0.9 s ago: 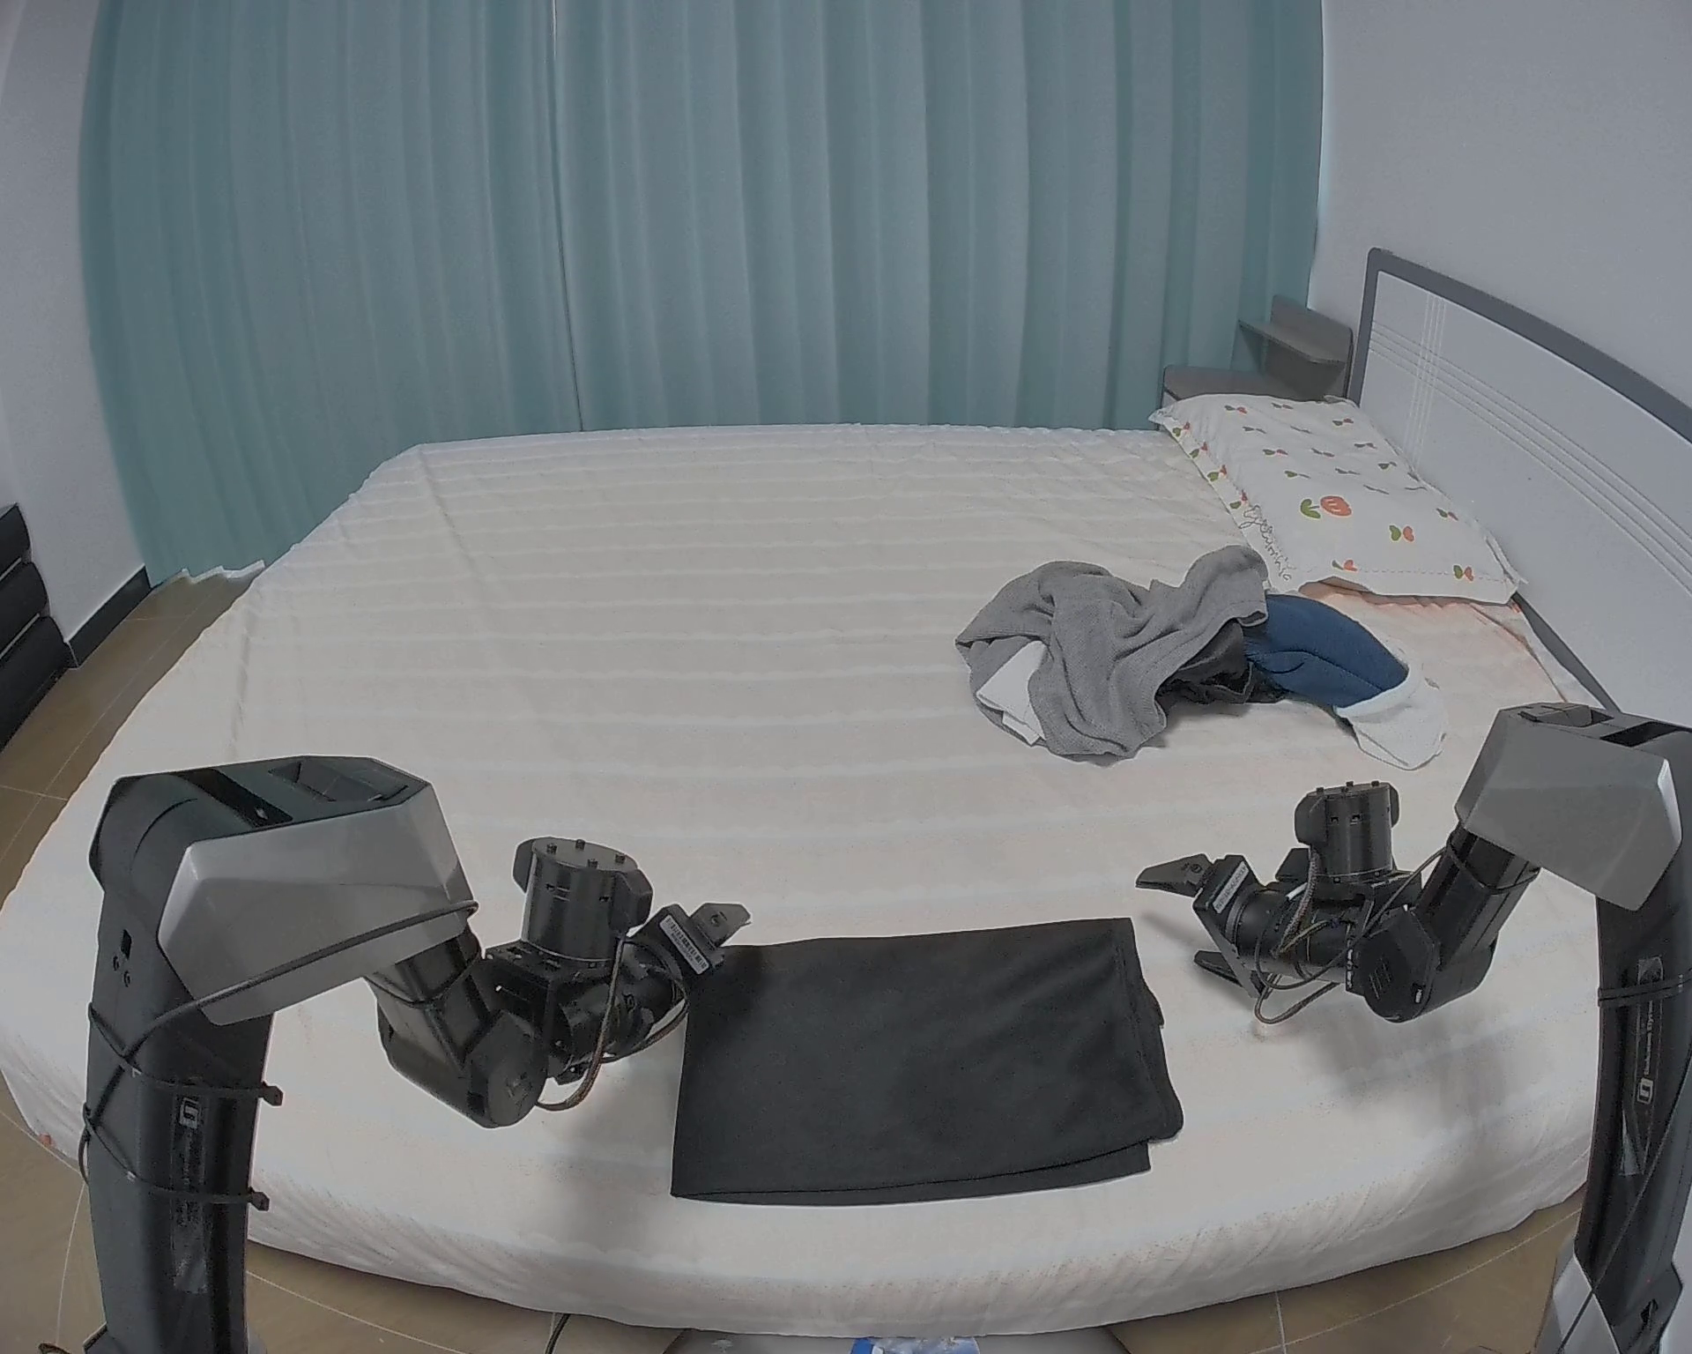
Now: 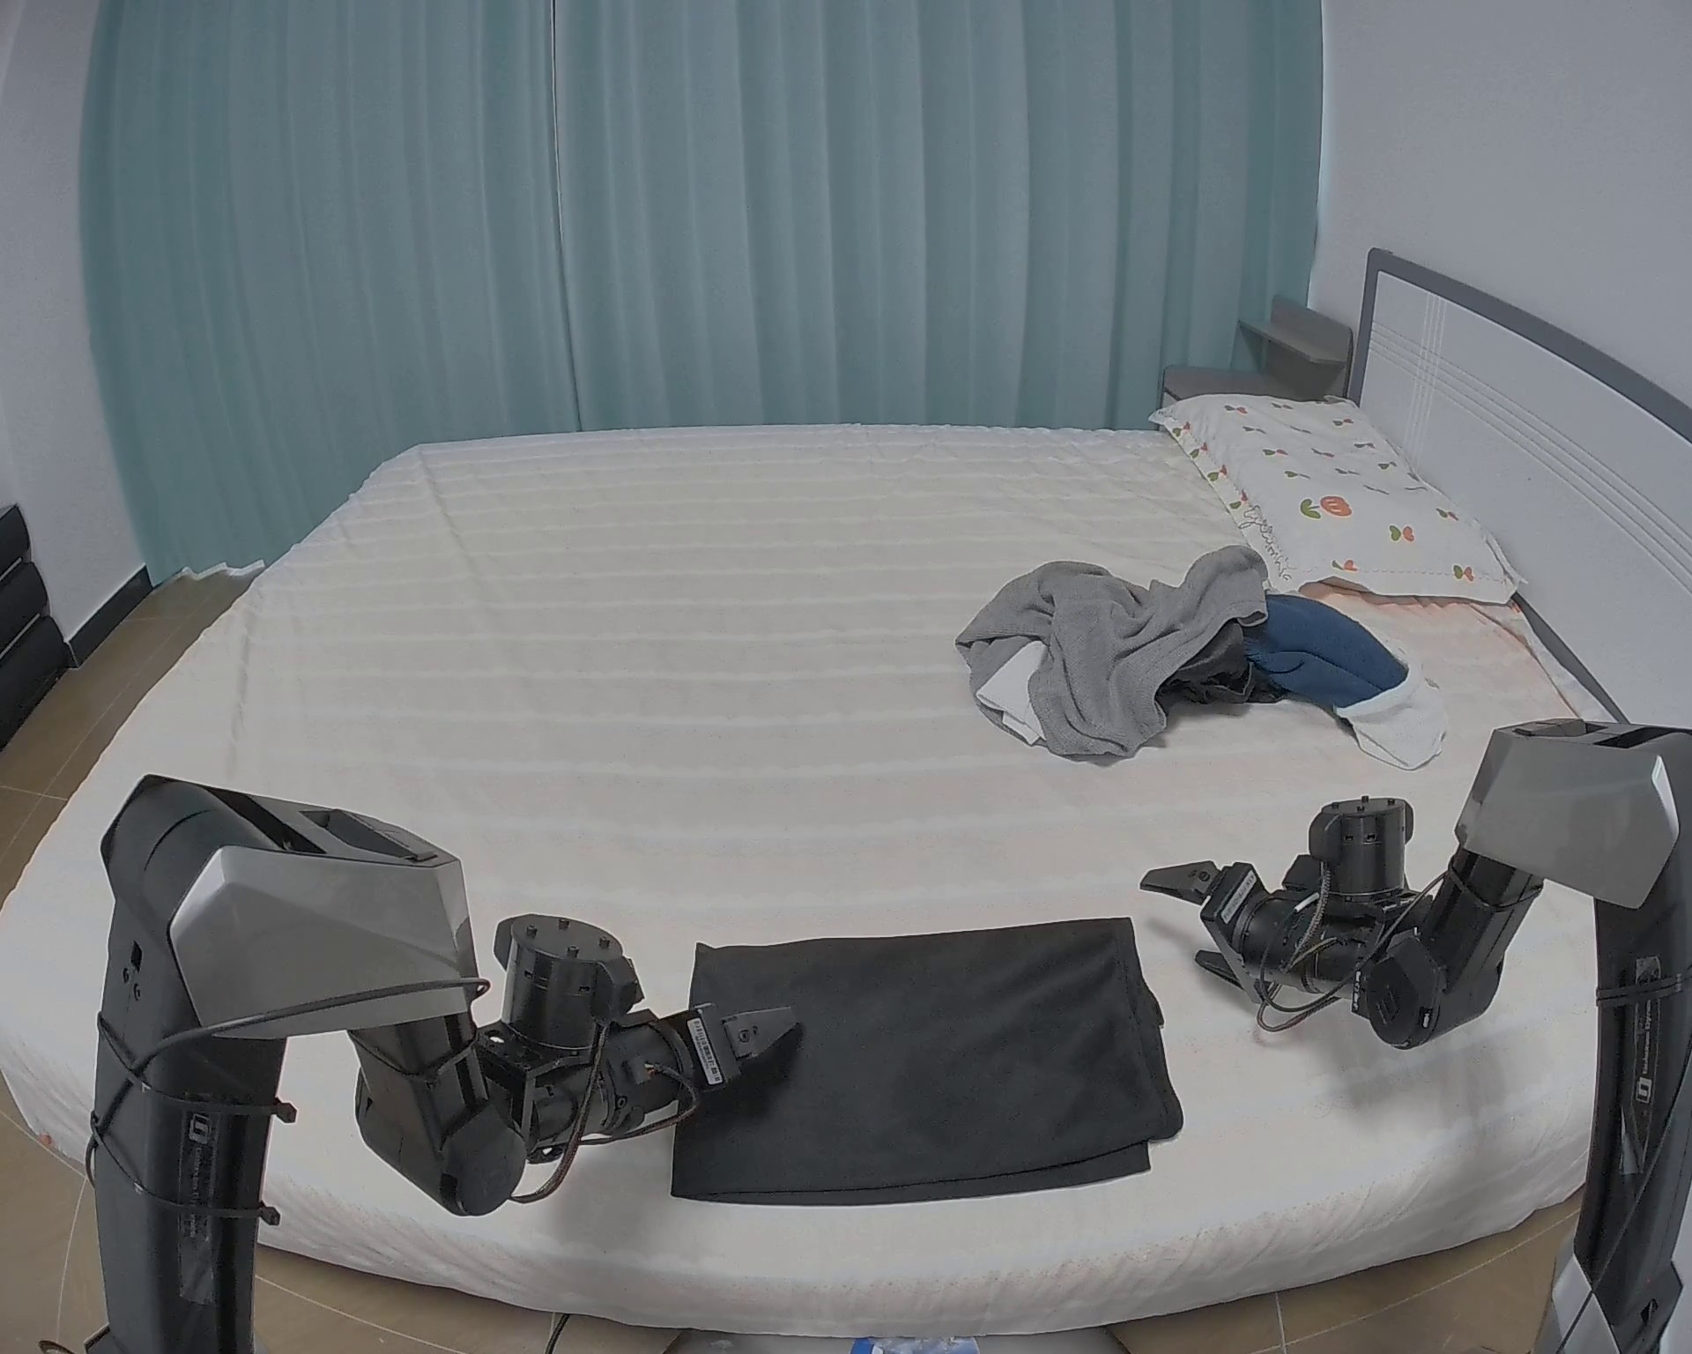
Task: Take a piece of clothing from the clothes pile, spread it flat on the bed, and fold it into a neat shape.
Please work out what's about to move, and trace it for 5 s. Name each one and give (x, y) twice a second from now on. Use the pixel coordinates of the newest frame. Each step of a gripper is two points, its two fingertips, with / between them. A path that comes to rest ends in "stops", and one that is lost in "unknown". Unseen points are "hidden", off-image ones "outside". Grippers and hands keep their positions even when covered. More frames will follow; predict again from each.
folded black garment: (923, 1063) (916, 1063) (909, 1063) (906, 1065) (904, 1068) (901, 1074) (886, 1076) (886, 1079) (894, 1088) (901, 1103) (901, 1103)
robot's left gripper: (697, 1045)/(782, 1020) (713, 1039)/(722, 1036) (703, 1031)/(713, 1028) (694, 1025)/(703, 1021) (684, 1027)/(694, 1024) (675, 1037)/(685, 1033) (665, 1033)/(674, 1029) (663, 1038)/(672, 1035) (667, 1046)/(677, 1043) (675, 1069)/(700, 1062) (618, 1061)/(720, 1020)

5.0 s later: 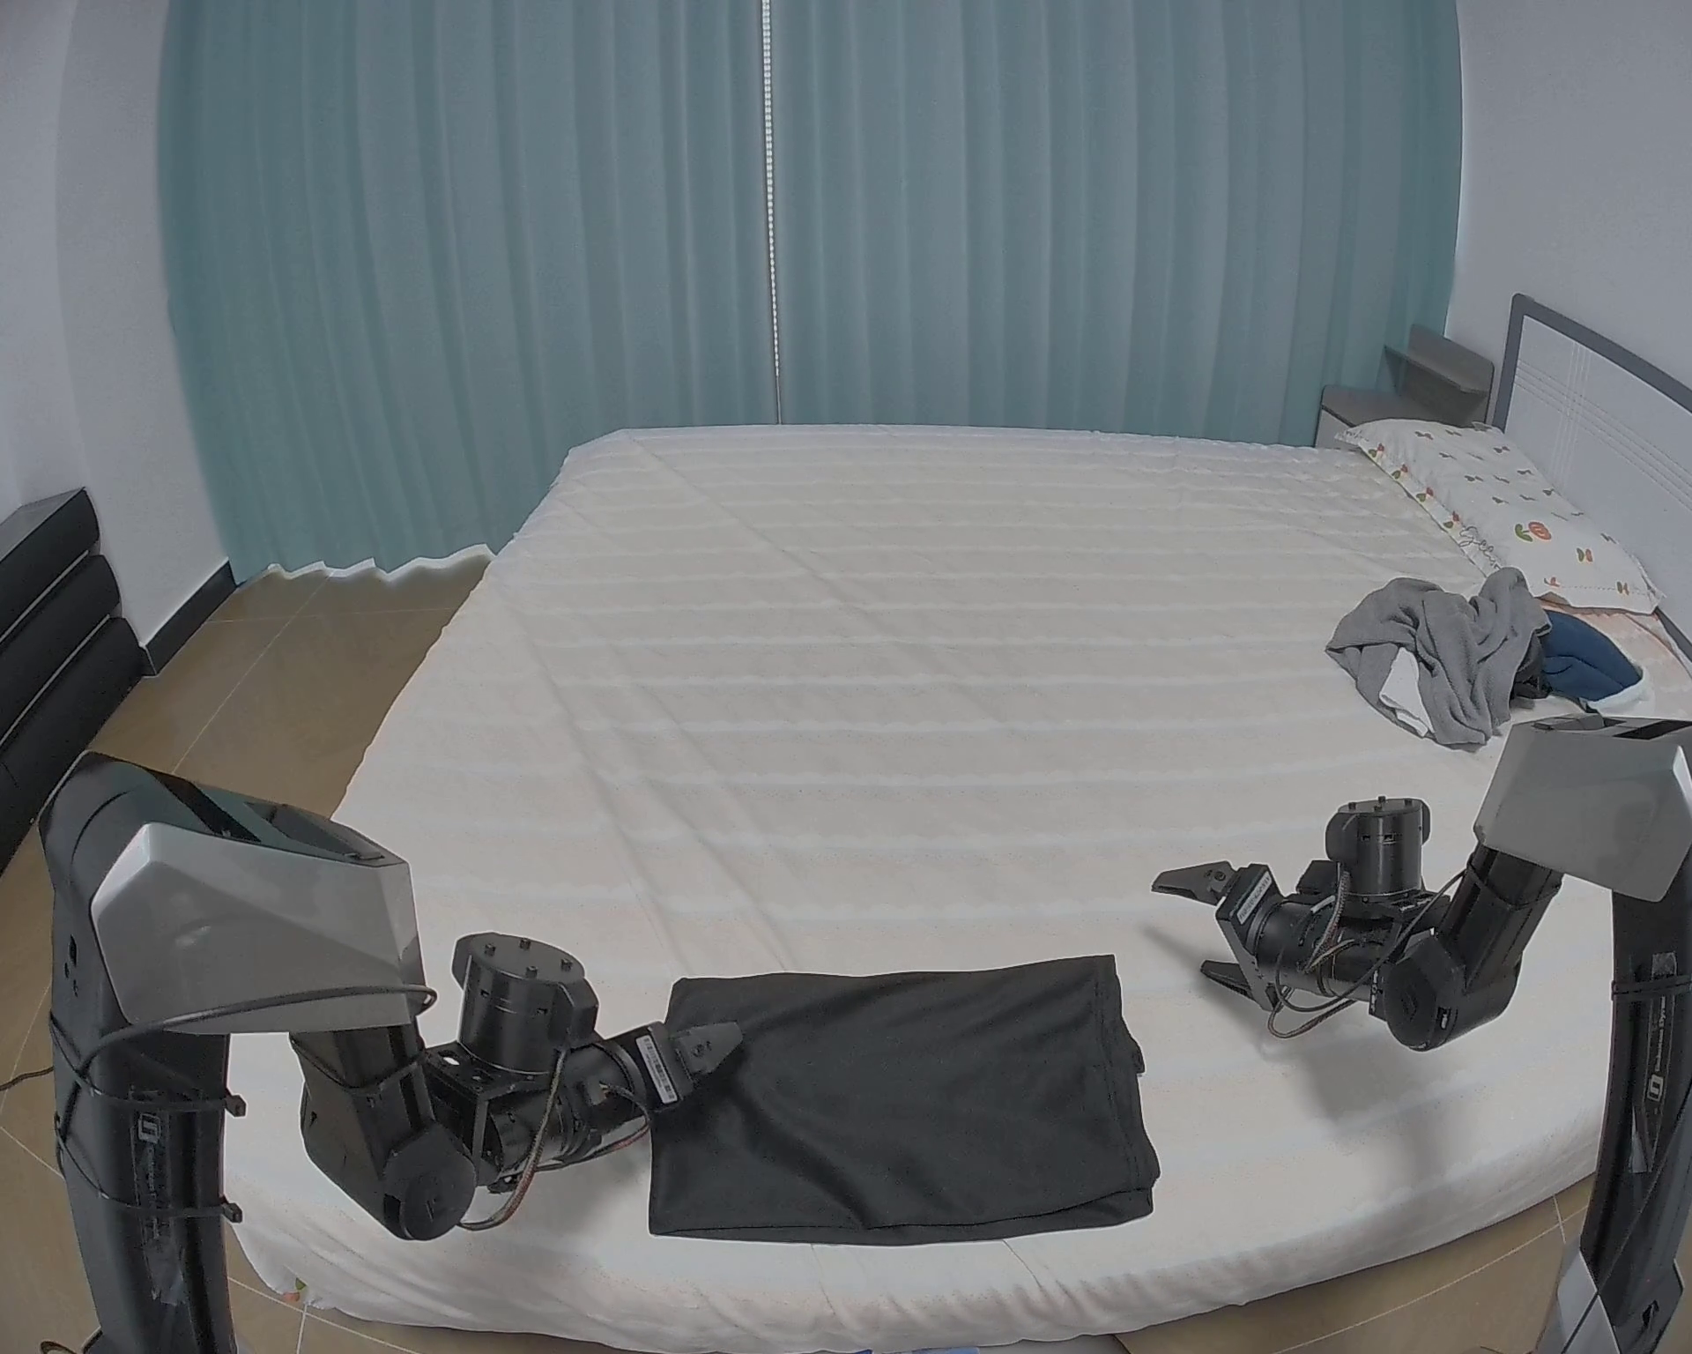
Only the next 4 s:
robot's left gripper: (618, 1061)/(720, 1020) (533, 949)/(629, 895) (381, 822)/(490, 767) (136, 824)/(238, 789) outside/(14, 931) outside outside outside/(10, 1044) (52, 1107)/(160, 1157)
robot's right gripper: (1162, 872)/(1208, 954) (1181, 871)/(1235, 955) (1311, 816)/(1392, 874) (1473, 867)/(1556, 885) (1630, 992)/outside (1667, 1094)/outside outside (1652, 1081)/outside (1597, 1130)/outside

